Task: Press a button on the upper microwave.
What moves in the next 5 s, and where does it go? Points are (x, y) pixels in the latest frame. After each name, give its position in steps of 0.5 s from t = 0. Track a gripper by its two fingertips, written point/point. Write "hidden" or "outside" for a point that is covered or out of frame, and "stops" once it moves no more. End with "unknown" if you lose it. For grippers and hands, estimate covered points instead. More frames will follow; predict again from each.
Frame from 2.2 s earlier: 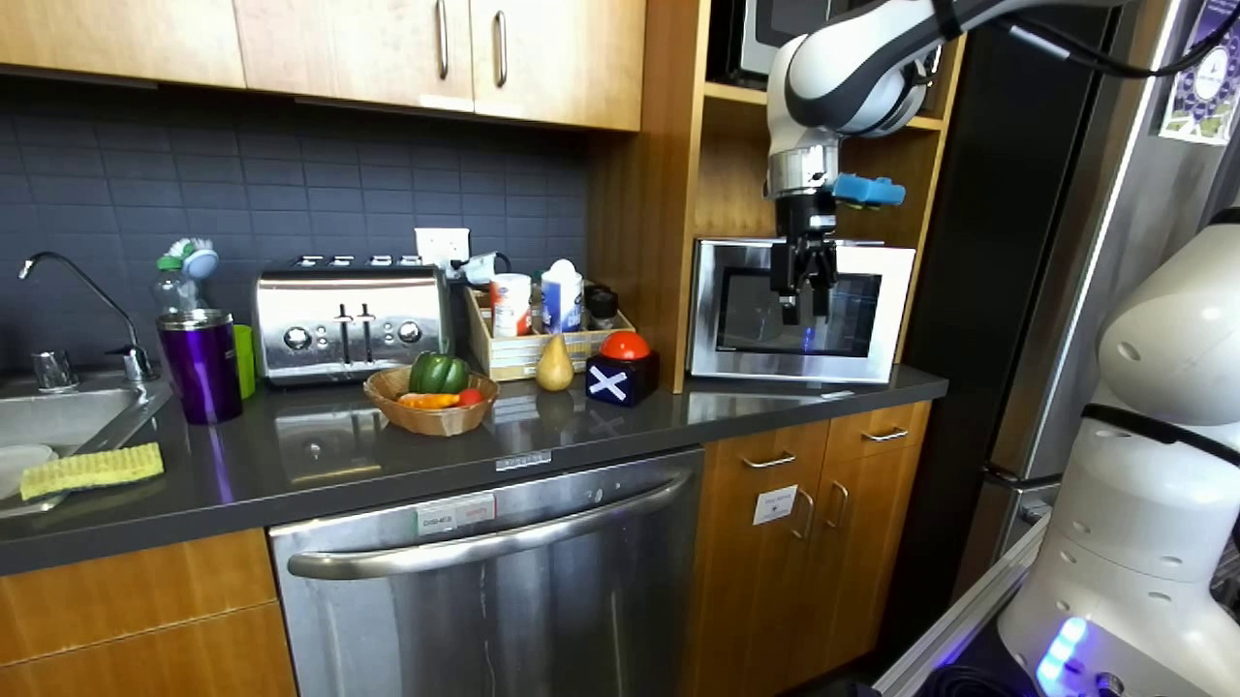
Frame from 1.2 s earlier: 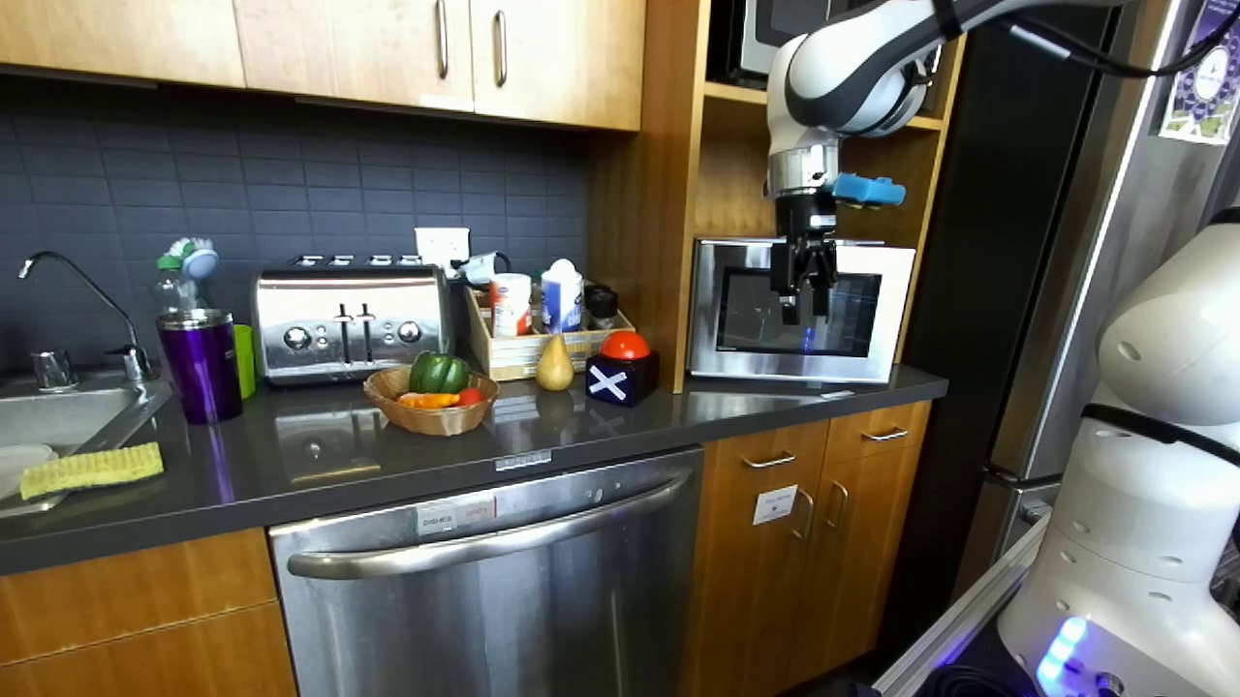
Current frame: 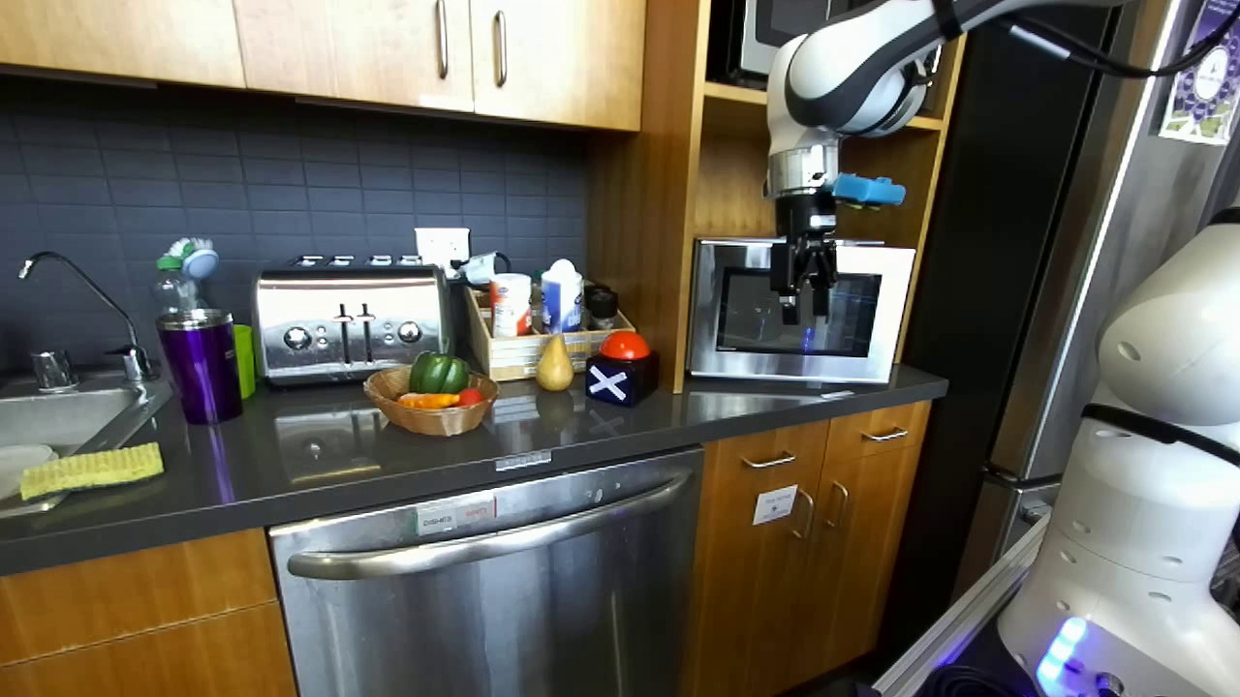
gripper: (819, 316)/(792, 325) (819, 316)/(792, 325) (820, 316)/(793, 324) (822, 297)/(793, 303) (823, 279)/(793, 283) (824, 257)/(793, 261) (833, 246)/(801, 249) (838, 235)/(804, 237) (844, 221)/(806, 220) (854, 201)/(812, 196) (871, 185)/(825, 177)

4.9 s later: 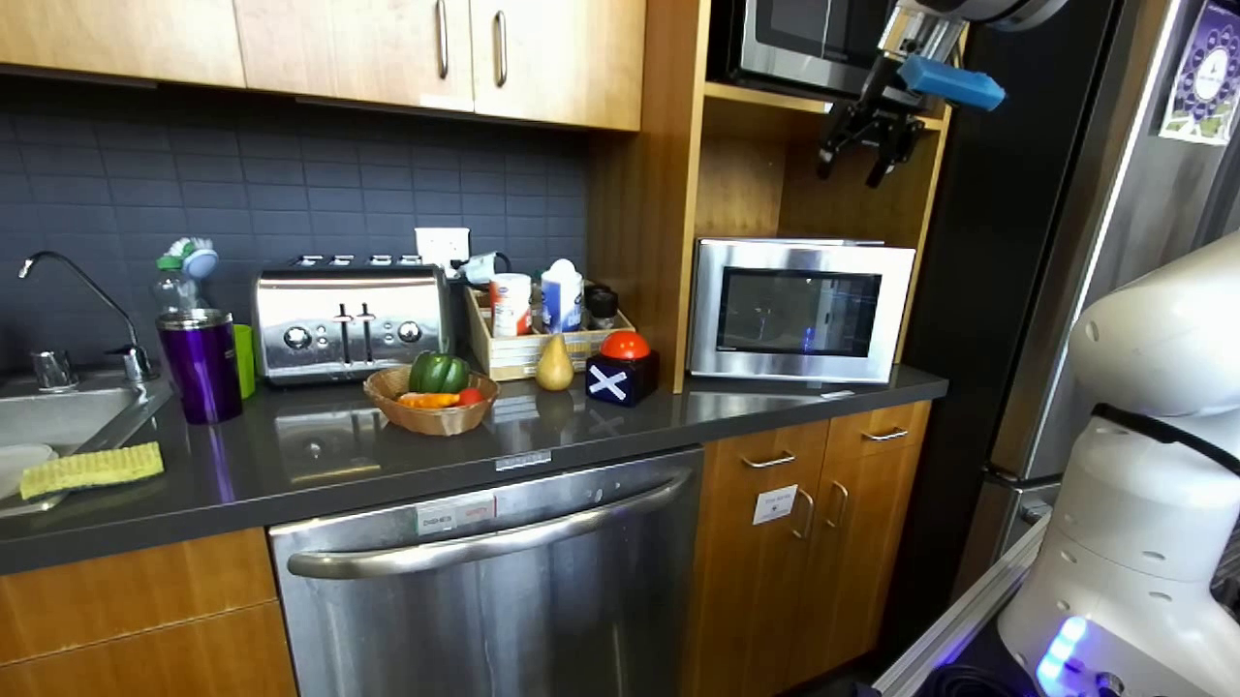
gripper: (868, 187)/(822, 179) (892, 181)/(844, 170) (914, 174)/(864, 161) (944, 167)/(892, 151) (962, 167)/(910, 149) (964, 167)/(912, 149) (964, 167)/(912, 149) (962, 168)/(911, 150) (961, 157)/(910, 140) (958, 145)/(913, 124) (944, 131)/(928, 121)

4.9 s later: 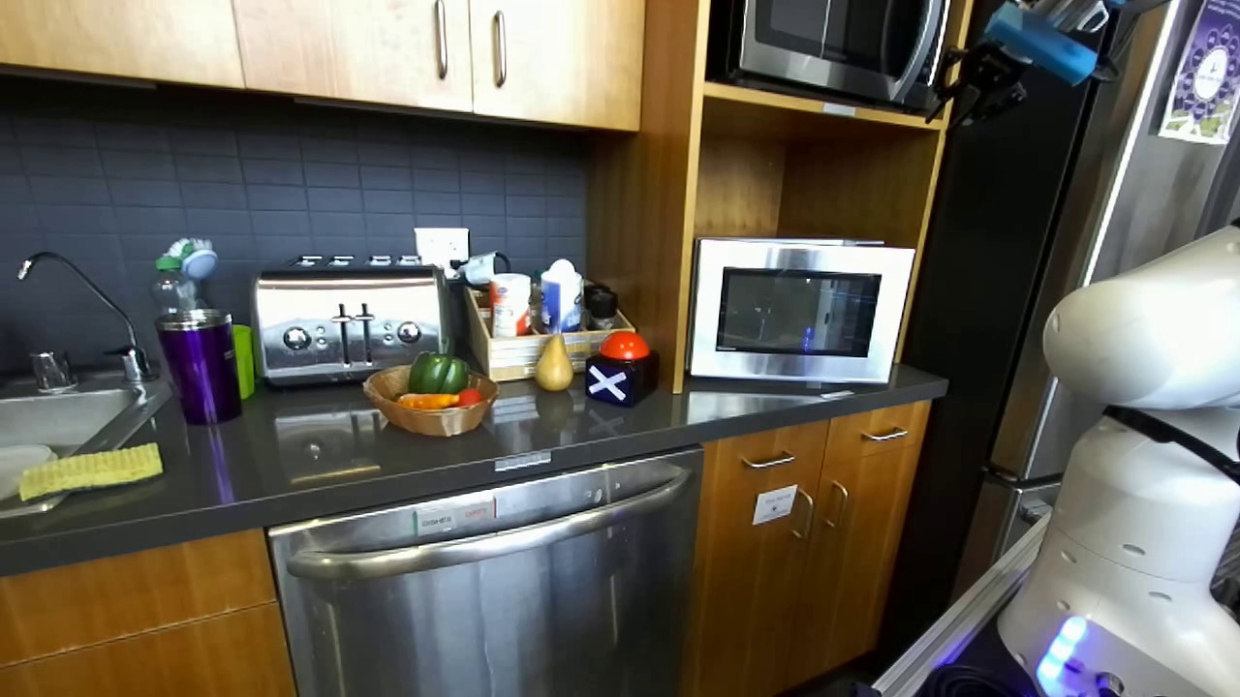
gripper: (947, 133)/(927, 121) (933, 114)/(932, 114) (937, 98)/(937, 98) (945, 81)/(944, 81) (950, 67)/(950, 67) (951, 57)/(951, 57) (951, 55)/(951, 55) stops

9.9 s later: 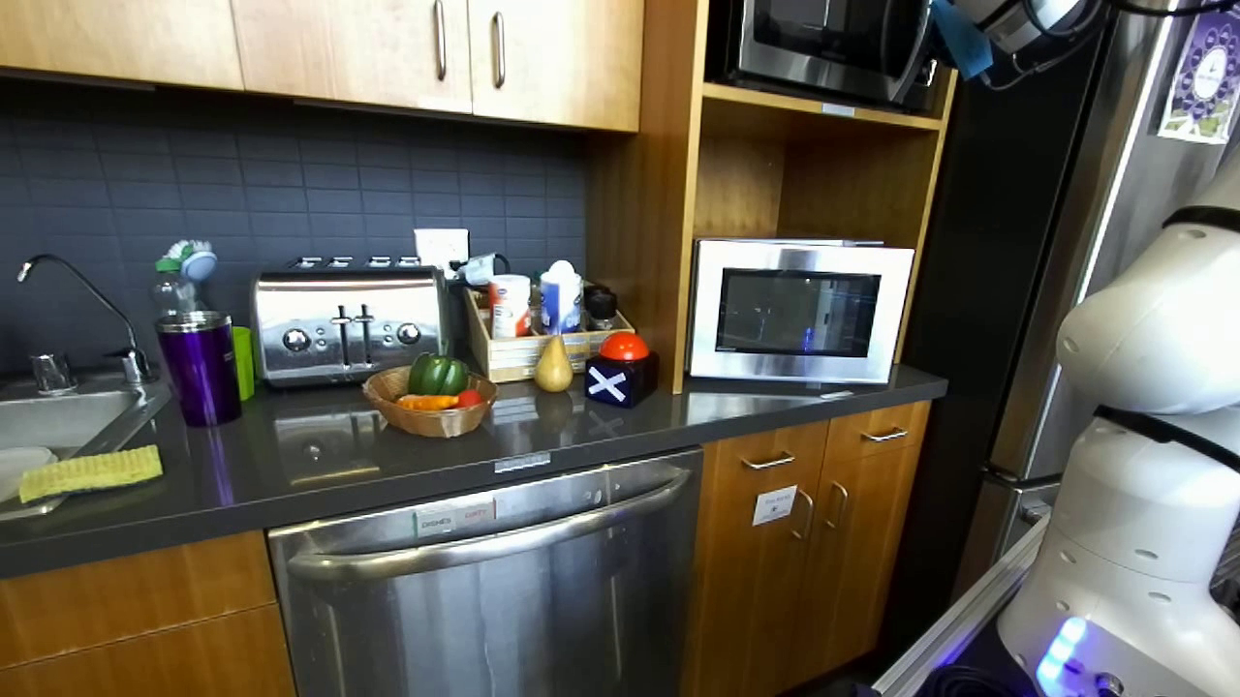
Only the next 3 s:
gripper: (927, 58)/(927, 58) (927, 58)/(927, 58) (927, 56)/(927, 56) (930, 43)/(930, 42) (943, 36)/(942, 36) (963, 45)/(963, 45) (1003, 63)/(1003, 62)

